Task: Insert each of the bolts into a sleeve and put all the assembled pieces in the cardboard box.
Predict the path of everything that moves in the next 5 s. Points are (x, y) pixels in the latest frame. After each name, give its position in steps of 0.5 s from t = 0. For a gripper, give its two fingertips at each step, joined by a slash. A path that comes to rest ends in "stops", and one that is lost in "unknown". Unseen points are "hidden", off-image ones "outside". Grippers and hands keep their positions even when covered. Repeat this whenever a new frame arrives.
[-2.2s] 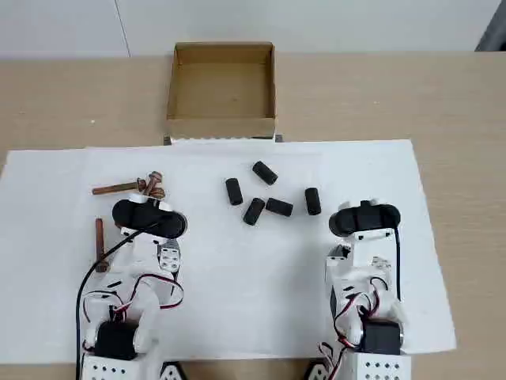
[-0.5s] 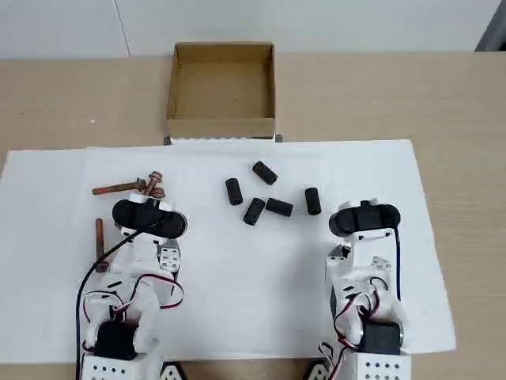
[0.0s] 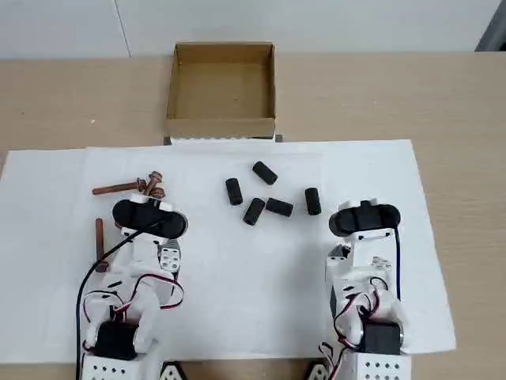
left gripper: (157, 226)/(164, 227) (151, 222)/(157, 224) (142, 195)/(150, 196) (134, 188)/(147, 191) (109, 199)/(123, 199) (106, 202)/(121, 202) (112, 206)/(127, 206) (116, 204)/(132, 204) (120, 202)/(136, 203) stops
right gripper: (348, 231)/(355, 230) (348, 231)/(355, 230) (348, 231)/(355, 230) (348, 231)/(355, 230) (352, 224)/(361, 222) (348, 202)/(365, 200) (316, 198)/(343, 193) (310, 198)/(338, 192) (303, 199)/(333, 192) (296, 201)/(327, 194) (293, 207)/(323, 200)

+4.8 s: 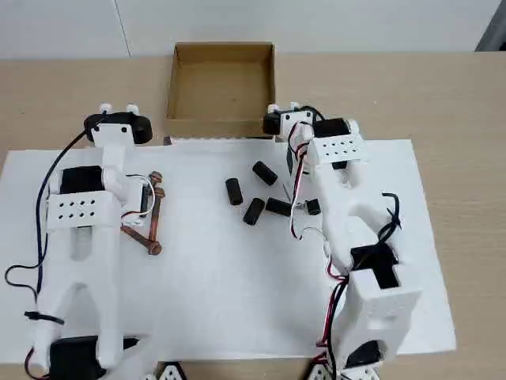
black cylindrical sleeve: (313, 201) (313, 201) (314, 199) (320, 192) (334, 212) (347, 233) (352, 230) stops
left gripper: (123, 201)/(139, 202) (123, 201)/(139, 202) (120, 195)/(137, 195) (113, 176)/(130, 177) (113, 165)/(129, 172) (104, 173)/(116, 191) (103, 177)/(111, 204) (117, 175)/(124, 201) (120, 177)/(124, 196) (121, 177)/(123, 188) (122, 177)/(123, 185)
right gripper: (293, 205)/(323, 197) (297, 207)/(322, 201) (306, 202)/(321, 197) (312, 195)/(328, 191) (326, 214)/(342, 210) (339, 235)/(356, 232) (343, 232)/(361, 230) stops

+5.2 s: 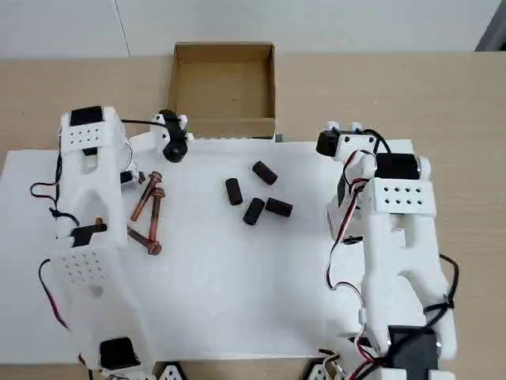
black cylindrical sleeve: (352, 230) (356, 225) hidden (357, 212) (331, 216) (305, 221) (281, 227) (261, 238) (241, 248) (235, 252) (236, 253)
copper-coloured bolt: (119, 181) (119, 151) (135, 126) (141, 122) (149, 155) (157, 188) (168, 213) (188, 218) (208, 223) (220, 233) (235, 254)
left gripper: (122, 177)/(123, 185) (123, 144)/(127, 152) (138, 114)/(146, 121) (139, 108)/(149, 110) (143, 143)/(154, 141) (147, 178)/(158, 171) (155, 205)/(167, 195) (175, 209)/(187, 199) (195, 213)/(207, 204) (208, 221)/(220, 213) (218, 237)/(236, 234)
right gripper: (343, 232)/(361, 230) (347, 227)/(365, 225) (349, 225)/(369, 223) (346, 216)/(366, 214) (320, 220)/(340, 215) (294, 223)/(313, 217) (269, 229)/(289, 220) (250, 241)/(269, 230) (232, 253)/(249, 240) (226, 257)/(243, 243) (226, 258)/(244, 244)

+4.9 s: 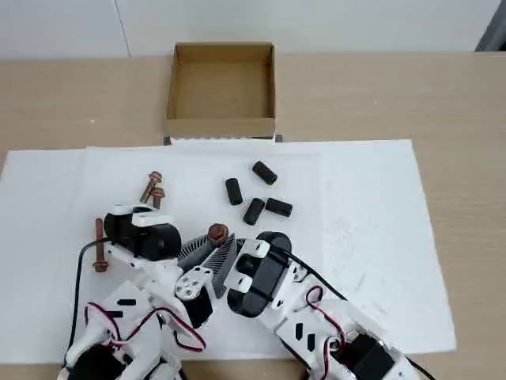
black cylindrical sleeve: (236, 253) (236, 253) (246, 245) (263, 232) hidden hidden (266, 82) hidden hidden hidden hidden
copper-coloured bolt: (234, 252) (240, 259) (250, 251) (288, 234) (321, 227) hidden hidden hidden hidden hidden hidden
left gripper: (222, 241)/(234, 234) (207, 227)/(243, 237) (193, 220)/(219, 226) (167, 218)/(174, 219) (148, 223)/(154, 223) (149, 225)/(156, 226) (151, 227)/(157, 229) stops
right gripper: (226, 257)/(244, 244) (226, 258)/(244, 245) (237, 250)/(254, 237) (273, 231)/(292, 221) (297, 204)/(316, 197) (281, 155)/(299, 148) (266, 107)/(281, 100) (257, 91)/(272, 83) (254, 96)/(269, 87) (250, 100)/(272, 85) (255, 106)/(277, 90)

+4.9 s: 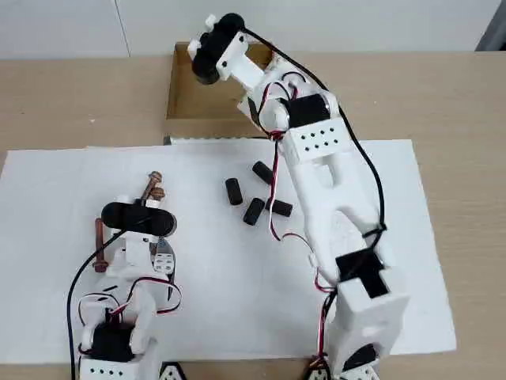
black cylindrical sleeve: (279, 207) (279, 207) (279, 207) (279, 207) (279, 207) (277, 209) (279, 206) (284, 195) hidden hidden hidden
left gripper: (152, 228)/(158, 230) (152, 228)/(158, 230) (152, 228)/(158, 230) (152, 228)/(158, 230) (152, 228)/(158, 230) (152, 228)/(158, 230) (152, 228)/(158, 230) (150, 228)/(156, 229) (138, 227)/(146, 229) (130, 225)/(140, 226) (135, 217)/(149, 219)
right gripper: (252, 99)/(274, 83) (265, 134)/(289, 120) (266, 166)/(291, 153) (268, 195)/(292, 181) (268, 209)/(290, 195) (270, 214)/(284, 201) (273, 211)/(284, 199) (284, 204)/(298, 194) (318, 225)/(335, 219) (345, 242)/(364, 239) (345, 243)/(364, 240)

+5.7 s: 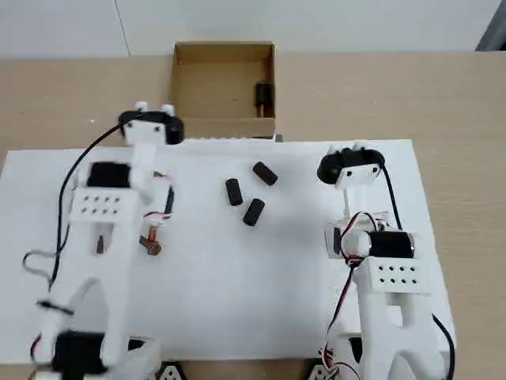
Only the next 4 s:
copper-coloured bolt: (155, 214) (155, 214) (155, 214) (155, 214) (156, 211) (157, 206) (145, 198) (142, 196) (139, 205)
left gripper: (142, 205)/(161, 208) (147, 203)/(165, 205) (147, 203)/(166, 206) (147, 202)/(164, 204) (152, 199)/(164, 202) (154, 195)/(165, 198) (144, 182)/(154, 184) (140, 180)/(152, 182) (138, 187)/(150, 188)
right gripper: (345, 245)/(364, 241) (345, 245)/(364, 241) (344, 246)/(363, 243) (344, 246)/(363, 243) (345, 247)/(364, 244) (346, 247)/(365, 244) (347, 240)/(367, 236) (348, 236)/(369, 232) (347, 234)/(368, 231)

